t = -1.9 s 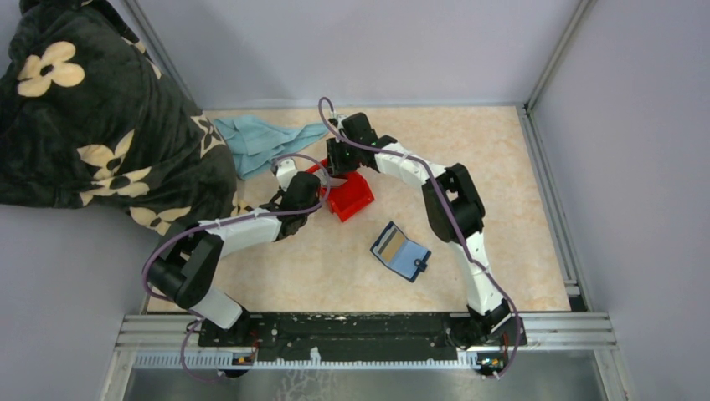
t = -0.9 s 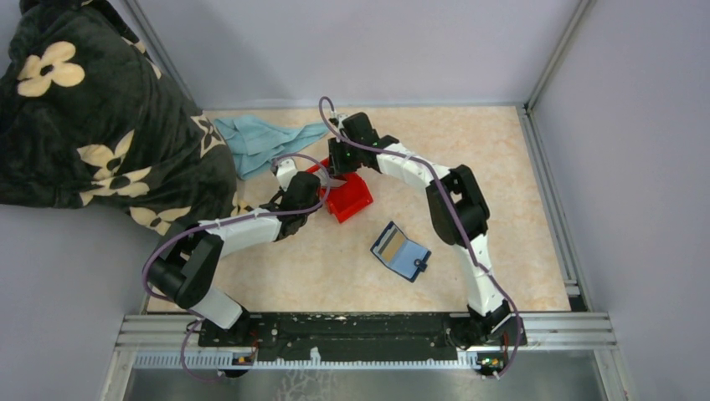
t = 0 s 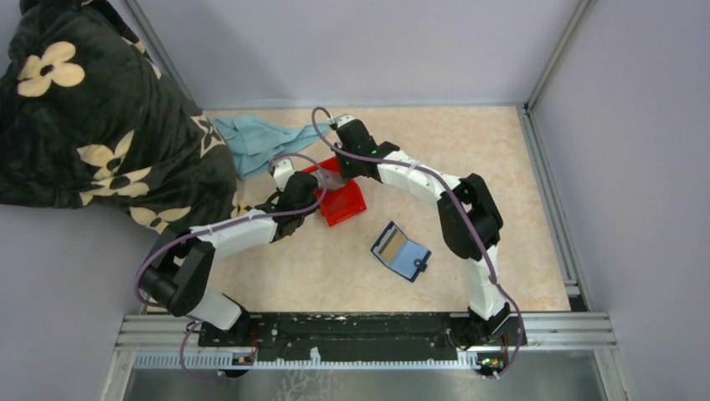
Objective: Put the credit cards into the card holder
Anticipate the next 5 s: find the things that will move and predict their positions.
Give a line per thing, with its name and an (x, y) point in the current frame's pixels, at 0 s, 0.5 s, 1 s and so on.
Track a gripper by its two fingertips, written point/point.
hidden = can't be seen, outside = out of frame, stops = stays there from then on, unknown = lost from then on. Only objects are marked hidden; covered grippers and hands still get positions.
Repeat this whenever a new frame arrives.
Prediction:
black credit card: hidden hidden (378, 222) (383, 250) (380, 253) (382, 256) (387, 251) (392, 243) (389, 244) stops
robot's left gripper: (305, 200)/(313, 196) (308, 200)/(318, 196) (335, 208)/(345, 208) (369, 230)/(376, 237) (376, 241)/(380, 249) (381, 254)/(381, 254) (390, 247)/(390, 247) (395, 241)/(395, 241) (391, 242)/(391, 242) stops
robot's right gripper: (342, 172)/(343, 172) (358, 173)/(358, 173) (382, 213)/(382, 213) (392, 243)/(392, 243) (389, 244)/(389, 244) (392, 245)/(392, 245) (395, 238)/(405, 236) (412, 246)/(414, 246) (402, 278)/(402, 278) (396, 280)/(397, 280) (399, 273)/(399, 273)

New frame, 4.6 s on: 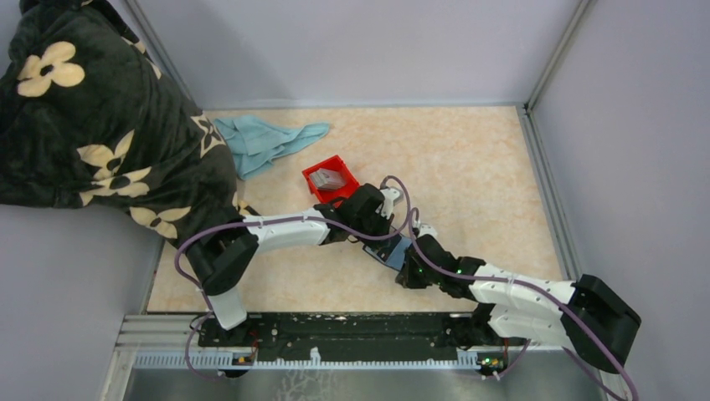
robot's right gripper: (397, 279)/(397, 279) (399, 273)/(399, 273) (397, 271)/(398, 271) (400, 274)/(401, 274) (400, 263)/(402, 263) (402, 255)/(405, 255) (409, 256)/(411, 256) stops

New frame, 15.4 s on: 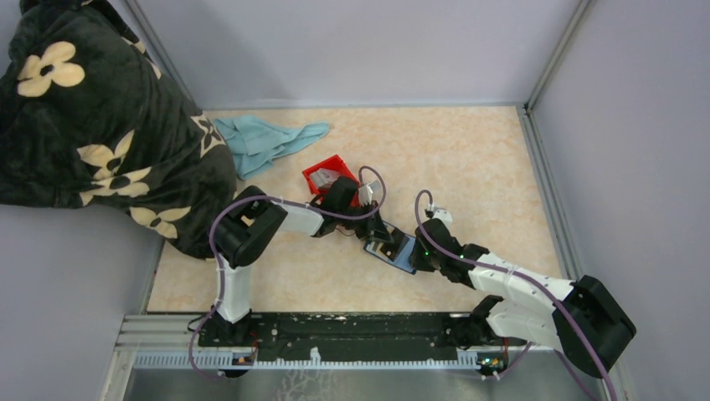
robot's left gripper: (394, 241)/(394, 241) (394, 242)/(394, 242) (394, 242)/(394, 242) (394, 242)/(394, 242) (394, 242)/(394, 242) (397, 246)/(397, 246) (398, 250)/(401, 249) stops
robot's right gripper: (410, 259)/(413, 259) (410, 259)/(413, 259) (410, 259)/(413, 259) (410, 259)/(413, 259) (410, 259)/(413, 259) (408, 258)/(414, 259) (416, 263)/(424, 264) (419, 265)/(428, 267) (421, 266)/(428, 267) (419, 264)/(426, 265) (416, 262)/(422, 263)

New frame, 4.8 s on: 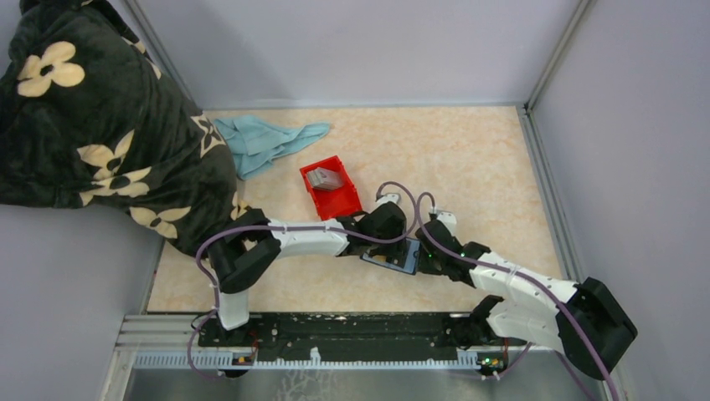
blue card holder: (389, 251) (388, 250) (380, 247) (375, 247) (373, 248) stops
robot's left gripper: (391, 248)/(405, 249) (391, 249)/(408, 252) (377, 244)/(396, 246) (375, 246)/(395, 249) (375, 246)/(395, 249) (375, 247)/(395, 249) (368, 249)/(393, 251) (366, 250)/(388, 251) (368, 251)/(387, 253) (367, 246)/(390, 249) (363, 242)/(392, 247)
robot's right gripper: (417, 263)/(423, 264) (416, 262)/(421, 263) (411, 260)/(416, 261) (405, 257)/(411, 258) (402, 252)/(411, 252) (407, 246)/(410, 246) (406, 245)/(407, 245) (405, 245)/(405, 245) (405, 245)/(406, 245) (407, 247)/(407, 247) (410, 249)/(410, 249)

